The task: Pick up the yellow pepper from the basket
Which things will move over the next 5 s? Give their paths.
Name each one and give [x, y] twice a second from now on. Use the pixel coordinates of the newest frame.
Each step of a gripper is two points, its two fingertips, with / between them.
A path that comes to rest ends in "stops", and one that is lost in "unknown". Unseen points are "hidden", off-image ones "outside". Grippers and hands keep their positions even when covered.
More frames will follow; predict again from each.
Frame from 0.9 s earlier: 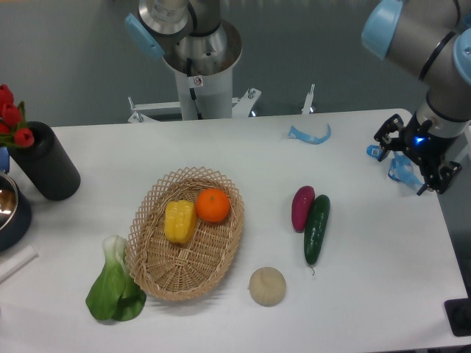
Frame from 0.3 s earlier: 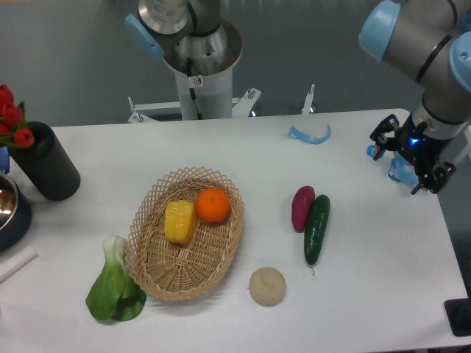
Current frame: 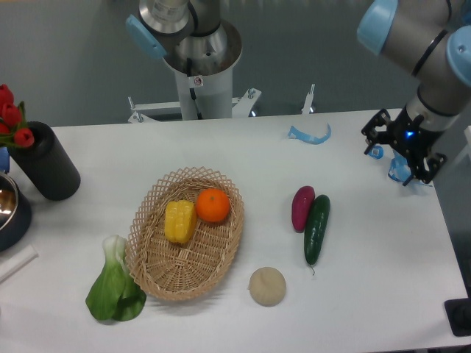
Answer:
yellow pepper: [180, 221] [180, 221] [180, 221] [180, 221] [180, 221] [180, 221] [180, 221] [180, 222] [182, 224] [188, 233] [222, 239]
gripper: [402, 182]/[367, 153] [376, 156]/[338, 132] [311, 174]/[272, 153] [247, 192]/[208, 173] [191, 210]/[152, 194] [193, 223]/[154, 212] [200, 222]/[163, 212] [197, 225]/[160, 215] [190, 223]/[177, 220] [192, 230]/[178, 227] [227, 239]/[211, 236]

